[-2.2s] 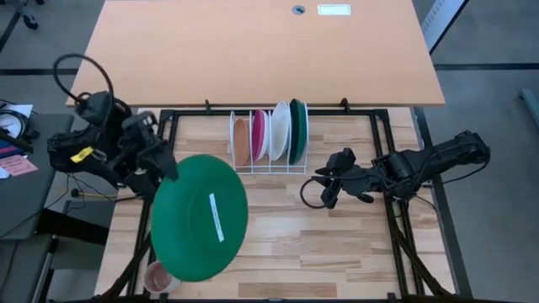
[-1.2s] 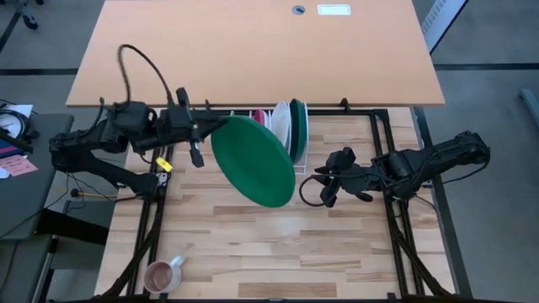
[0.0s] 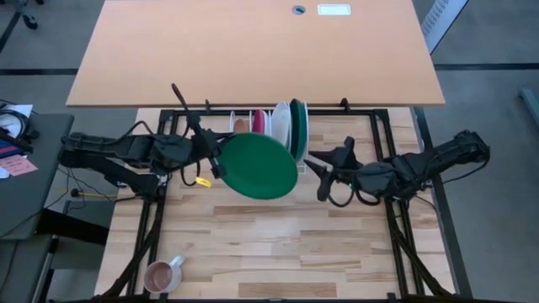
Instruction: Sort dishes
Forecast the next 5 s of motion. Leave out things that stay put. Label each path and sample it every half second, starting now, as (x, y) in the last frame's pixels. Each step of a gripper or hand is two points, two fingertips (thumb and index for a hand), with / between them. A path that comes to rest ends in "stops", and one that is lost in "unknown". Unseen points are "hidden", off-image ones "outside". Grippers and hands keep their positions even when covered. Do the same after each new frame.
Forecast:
green plate: (257, 166) (257, 162) (257, 162) (256, 166) (255, 170) (256, 170) (258, 170) (263, 168) (267, 166) stops
robot's left gripper: (235, 134)/(235, 134) (233, 131)/(233, 131) (233, 131)/(233, 131) (235, 135)/(235, 135) (236, 139)/(236, 139) (237, 142)/(237, 142) (237, 143)/(237, 144) (234, 144)/(236, 148) (233, 142)/(235, 146) (231, 140)/(234, 148) (232, 138)/(238, 151)
robot's right gripper: (304, 159)/(308, 152) (296, 177)/(304, 161) (285, 174)/(293, 156) (279, 165)/(287, 154) (282, 157)/(290, 149) (285, 154)/(289, 149) (288, 151)/(288, 150) (292, 145)/(292, 145) stops

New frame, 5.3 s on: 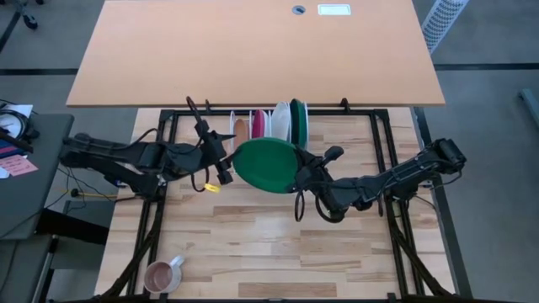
green plate: (268, 166) (268, 166) (265, 157) (244, 127) (252, 134) (272, 121) (276, 114) (277, 114) (282, 117) (288, 124) (292, 132)
human hand: outside outside outside outside outside outside outside (212, 279)/(216, 288) (229, 276)/(233, 277) (248, 273)/(252, 270) (255, 274)/(260, 273)
robot's left gripper: (237, 136)/(242, 148) (245, 142)/(247, 148) (242, 133)/(242, 133) (209, 107)/(209, 107) (230, 125)/(230, 125) (258, 108)/(258, 108) (263, 99)/(263, 99) (263, 99)/(263, 99) (275, 100)/(275, 101) (285, 106)/(285, 107) (290, 112)/(289, 115)
robot's right gripper: (296, 145)/(296, 145) (295, 145)/(296, 145) (293, 147)/(295, 145) (301, 138)/(305, 134) (340, 119)/(345, 116) (349, 129)/(354, 125) (348, 133)/(353, 130) stops

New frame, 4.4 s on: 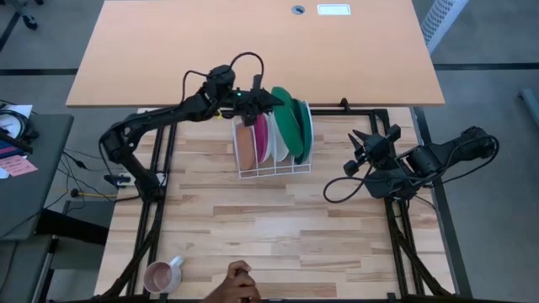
green plate: (287, 122) (291, 133) (296, 130) stops
human hand: (246, 273)/(250, 269) (254, 275)/(259, 274) (256, 271)/(260, 268) (248, 273)/(256, 272) (239, 275)/(252, 275) (235, 276)/(250, 277) outside outside outside outside outside
robot's left gripper: (283, 105)/(283, 105) (289, 112)/(288, 114) (296, 106)/(295, 109) (296, 100)/(294, 106) (296, 103)/(294, 111) (288, 99)/(285, 111) (277, 103)/(276, 117) (264, 113)/(264, 126) (241, 130)/(243, 141) (236, 152)/(238, 162) (238, 154)/(241, 164)
robot's right gripper: (348, 134)/(352, 130) (348, 134)/(352, 130) (348, 134)/(352, 130) (347, 135)/(351, 132) (346, 138)/(350, 134) (346, 138)/(350, 134) (346, 138)/(350, 134) (346, 138)/(350, 134) (343, 149)/(346, 146) (333, 158)/(336, 154) (331, 163)/(333, 160)

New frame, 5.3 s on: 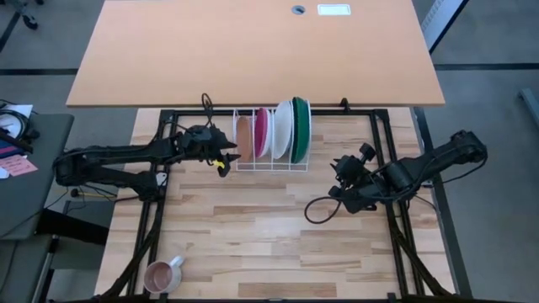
robot's left gripper: (237, 147)/(241, 156) (231, 147)/(235, 155) (210, 154)/(211, 159) (203, 167)/(203, 167) (215, 175)/(215, 175) (215, 177)/(215, 177) (215, 179)/(215, 179) stops
robot's right gripper: (330, 164)/(333, 160) (326, 171)/(328, 167) (321, 179)/(321, 179) (323, 194)/(323, 194) (317, 196)/(317, 196) (317, 198)/(317, 198) (321, 195)/(321, 195) (324, 194)/(324, 194) (324, 194)/(324, 194) (327, 189)/(327, 189) (330, 189)/(330, 189)

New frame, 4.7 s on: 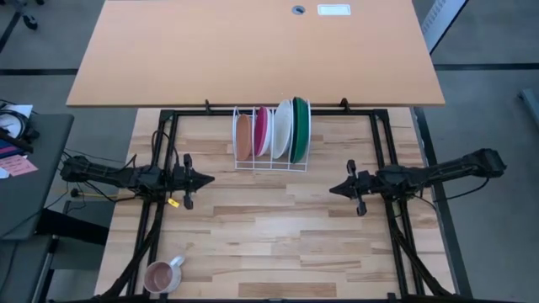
robot's right gripper: (329, 190)/(329, 190) (330, 190)/(330, 190) (334, 187)/(334, 187) (340, 185)/(340, 185) (338, 180)/(338, 180) stops

